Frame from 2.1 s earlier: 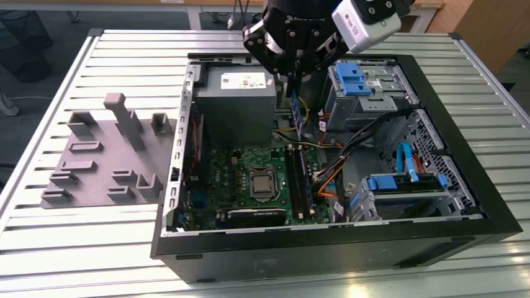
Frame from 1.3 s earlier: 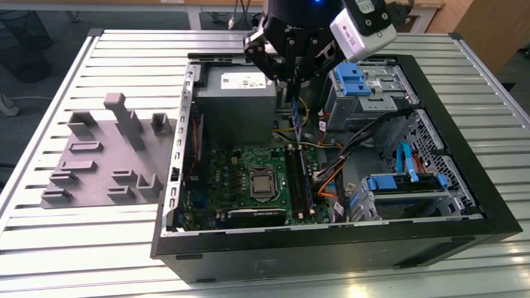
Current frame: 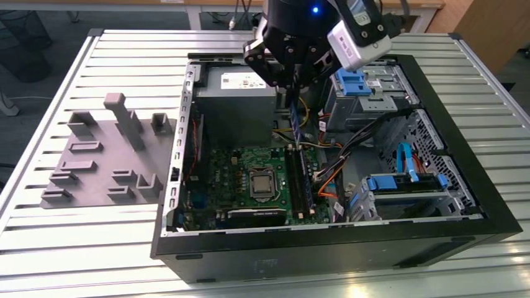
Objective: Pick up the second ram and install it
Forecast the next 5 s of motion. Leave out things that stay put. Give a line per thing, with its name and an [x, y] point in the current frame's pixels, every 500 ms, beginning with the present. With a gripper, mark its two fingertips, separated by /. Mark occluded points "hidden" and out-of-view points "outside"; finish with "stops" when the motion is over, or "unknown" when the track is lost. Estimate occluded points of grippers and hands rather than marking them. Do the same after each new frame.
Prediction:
RAM stick: [296, 125] [295, 127] [295, 130] [294, 133] [294, 135] [294, 135] [294, 138] [294, 141] [294, 145] [294, 149] [294, 152]
gripper: [290, 104]/[287, 105] [289, 106]/[287, 106] [289, 109]/[287, 109] [289, 112]/[286, 112] [288, 114]/[286, 114] [288, 114]/[286, 114] [288, 116]/[286, 116] [288, 119]/[286, 120] [289, 124]/[286, 124] [289, 128]/[286, 128] [288, 131]/[286, 131]

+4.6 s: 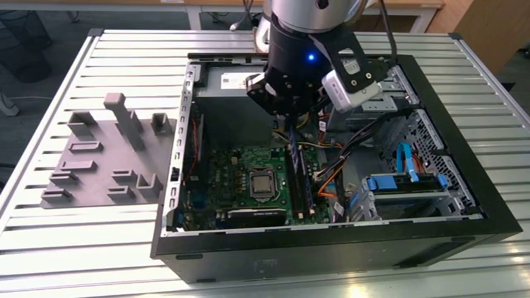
RAM stick: [294, 150] [293, 153] [293, 156] [292, 159] [292, 159] [294, 160] [295, 162] [296, 165] [296, 168] stops
gripper: [289, 128]/[286, 128] [288, 132]/[286, 132] [288, 134]/[286, 134] [288, 136]/[285, 137] [288, 137]/[285, 137] [289, 137]/[287, 137] [291, 140]/[289, 140] [292, 143]/[290, 143] [292, 145]/[290, 145] [292, 148]/[289, 148] [291, 150]/[289, 150]

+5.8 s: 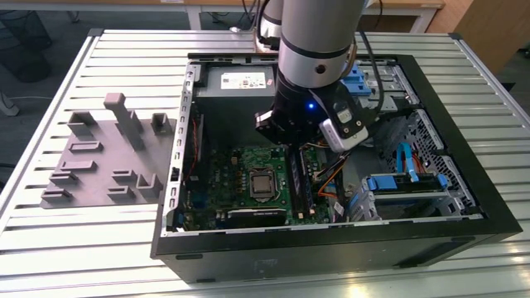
RAM stick: [296, 174] [296, 175] [296, 175] [296, 176] [296, 178] [296, 180] [296, 182] stops
gripper: [291, 153]/[289, 154] [291, 155]/[289, 155] [291, 155]/[289, 155] [292, 156]/[289, 156] [292, 158]/[289, 158] [291, 161]/[289, 161] [292, 164]/[290, 164] [293, 166]/[291, 167] stops

